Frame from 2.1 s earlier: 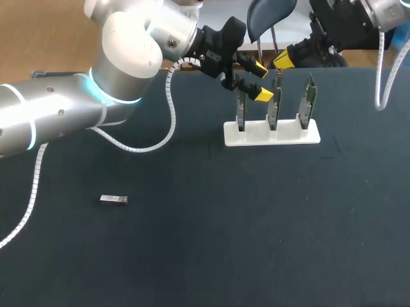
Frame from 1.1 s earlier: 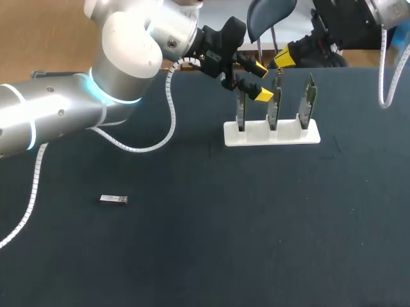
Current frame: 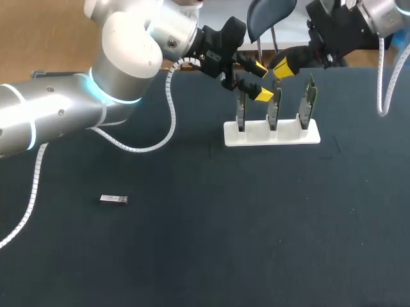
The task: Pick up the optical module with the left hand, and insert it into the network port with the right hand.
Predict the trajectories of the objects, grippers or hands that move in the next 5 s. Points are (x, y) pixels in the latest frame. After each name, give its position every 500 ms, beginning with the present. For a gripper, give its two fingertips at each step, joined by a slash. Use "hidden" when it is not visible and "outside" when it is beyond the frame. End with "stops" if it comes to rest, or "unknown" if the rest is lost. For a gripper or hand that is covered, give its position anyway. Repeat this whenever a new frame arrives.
robot's left gripper: (265, 75)/(270, 96) (265, 75)/(270, 96) (265, 75)/(270, 96) (265, 75)/(270, 96) (265, 75)/(270, 96) (265, 75)/(270, 96) (265, 75)/(270, 96) (265, 75)/(270, 96) (265, 74)/(270, 95) (261, 38)/(265, 63) (211, 33)/(215, 64)
robot's right gripper: (276, 73)/(276, 73) (276, 78)/(276, 78) (276, 78)/(276, 78) (277, 66)/(277, 66) (294, 57)/(294, 57) (319, 59)/(319, 59) (324, 70)/(324, 70) (327, 77)/(327, 77) (328, 83)/(324, 71) (330, 88)/(323, 67) (330, 88)/(323, 67)

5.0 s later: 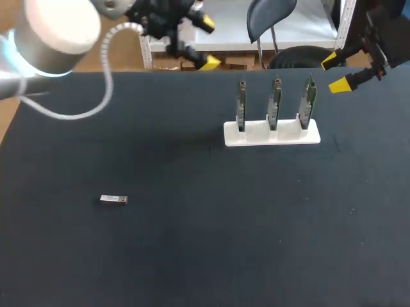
silver optical module: (114, 200) (114, 200) (114, 200) (114, 200) (114, 200) (114, 200) (114, 200) (114, 200) (114, 200) (117, 196) (127, 150)
robot's left gripper: (211, 33)/(215, 64) (140, 92)/(145, 123) (108, 146)/(108, 184) (101, 169)/(97, 205) (108, 184)/(102, 218) (108, 188)/(101, 222) (105, 188)/(98, 221) (107, 188)/(100, 221) (109, 192)/(104, 216) (109, 199)/(108, 204) (116, 164)/(116, 168)

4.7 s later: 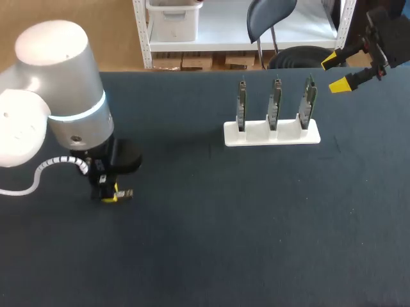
silver optical module: (120, 194) (132, 120) (171, 52) (229, 23) (274, 25) (302, 33) (315, 42) (320, 50) (321, 54) stops
robot's left gripper: (112, 196)/(112, 200) (120, 135)/(122, 139) (161, 51)/(163, 55) (228, 29)/(230, 33) (273, 30)/(274, 34) (302, 41)/(303, 45) (316, 51)/(317, 55) (319, 57)/(320, 61) (319, 62)/(320, 66) stops

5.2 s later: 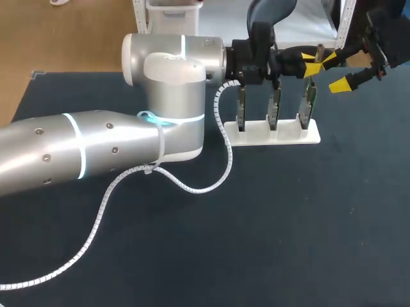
robot's left gripper: (316, 63)/(318, 67) (317, 64)/(318, 68) (317, 64)/(318, 68) (317, 64)/(318, 68) (317, 64)/(318, 68) (317, 64)/(318, 68) (317, 64)/(318, 68) (316, 64)/(318, 68) (313, 57)/(321, 77) (301, 59)/(311, 81) (302, 65)/(310, 88)
robot's right gripper: (330, 88)/(323, 67) (330, 87)/(324, 66) (339, 65)/(334, 43) (331, 61)/(324, 38) (325, 61)/(317, 38) (321, 62)/(312, 39) (319, 56)/(314, 43) (316, 52)/(315, 48) stops

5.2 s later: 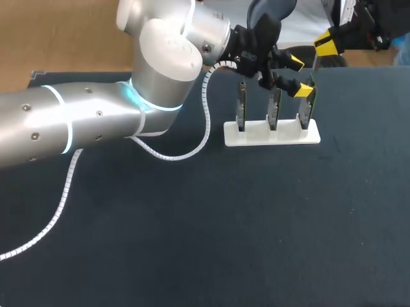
silver optical module: (317, 59) (316, 58) (316, 59) (317, 66) (318, 71) (317, 74) stops
robot's right gripper: (316, 50)/(315, 47) (314, 50)/(313, 46) (315, 50)/(314, 46) (313, 57)/(312, 54) (315, 64)/(314, 60) stops

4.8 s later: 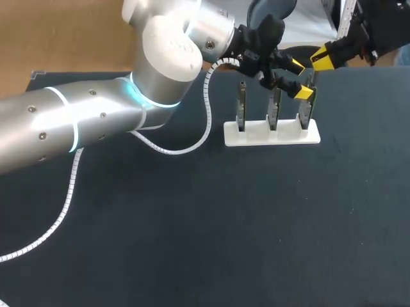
silver optical module: (316, 74) (315, 75) (314, 75) (314, 75) (314, 75) (314, 76) (313, 80) (312, 83) (311, 86) stops
robot's right gripper: (314, 65)/(313, 61) (314, 67)/(313, 64) (313, 71)/(312, 68) (317, 72)/(312, 55) (326, 68)/(318, 46) (318, 58)/(317, 54) (315, 60)/(315, 60) (314, 68)/(314, 68) (311, 75)/(311, 75) stops

